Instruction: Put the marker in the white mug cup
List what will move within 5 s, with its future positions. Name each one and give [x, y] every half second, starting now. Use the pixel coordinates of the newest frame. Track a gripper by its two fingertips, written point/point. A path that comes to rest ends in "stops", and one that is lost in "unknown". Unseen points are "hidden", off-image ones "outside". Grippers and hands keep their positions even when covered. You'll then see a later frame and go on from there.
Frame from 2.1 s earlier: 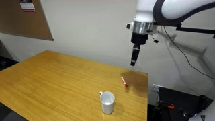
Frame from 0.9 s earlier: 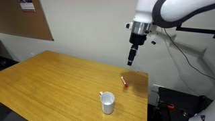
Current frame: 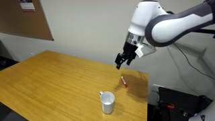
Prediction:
gripper: [127, 65]/[118, 68] [131, 66]/[121, 68] [132, 67]/[122, 68] [130, 70]/[121, 71] [130, 73]/[121, 73] [129, 74]/[120, 75] [128, 76]/[119, 76] [128, 78]/[119, 79] [129, 80]/[120, 80] stops

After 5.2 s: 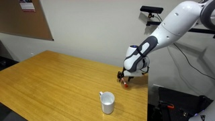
red and white marker: [124, 82] [124, 82] [124, 82] [123, 82] [122, 80] [121, 73] [121, 67] [120, 61] [118, 56] [116, 51] [114, 52]
gripper: [128, 81]/[120, 81] [127, 81]/[120, 81] [126, 81]/[121, 81] [124, 81]/[122, 82] [123, 79]/[121, 79] [122, 72]/[120, 73] [122, 67]/[120, 67] [120, 60]/[118, 61] [118, 55]/[117, 57] [116, 51]/[114, 52] [114, 49]/[111, 50]

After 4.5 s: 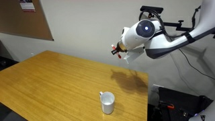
red and white marker: [116, 51] [114, 52] [112, 53] [110, 53] [108, 58] [105, 64] [103, 67] [103, 70] [104, 77] [105, 82] [106, 86]
gripper: [116, 51]/[115, 52] [114, 49]/[112, 50] [111, 53]/[109, 54] [111, 53]/[109, 54] [110, 55]/[108, 56] [106, 64]/[103, 66] [102, 66]/[100, 67] [102, 69]/[100, 71] [104, 76]/[101, 78] [105, 80]/[102, 81] [106, 84]/[103, 86]

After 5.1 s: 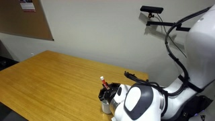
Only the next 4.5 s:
red and white marker: [106, 86] hidden hidden hidden [107, 103] stops
gripper: [106, 85]/[104, 86] [107, 89]/[104, 91] [108, 89]/[101, 94] [110, 83]/[97, 92] [110, 77]/[97, 84] [111, 70]/[99, 77] [109, 68]/[99, 76] [110, 69]/[104, 79] [114, 73]/[111, 84] [115, 75]/[113, 86]

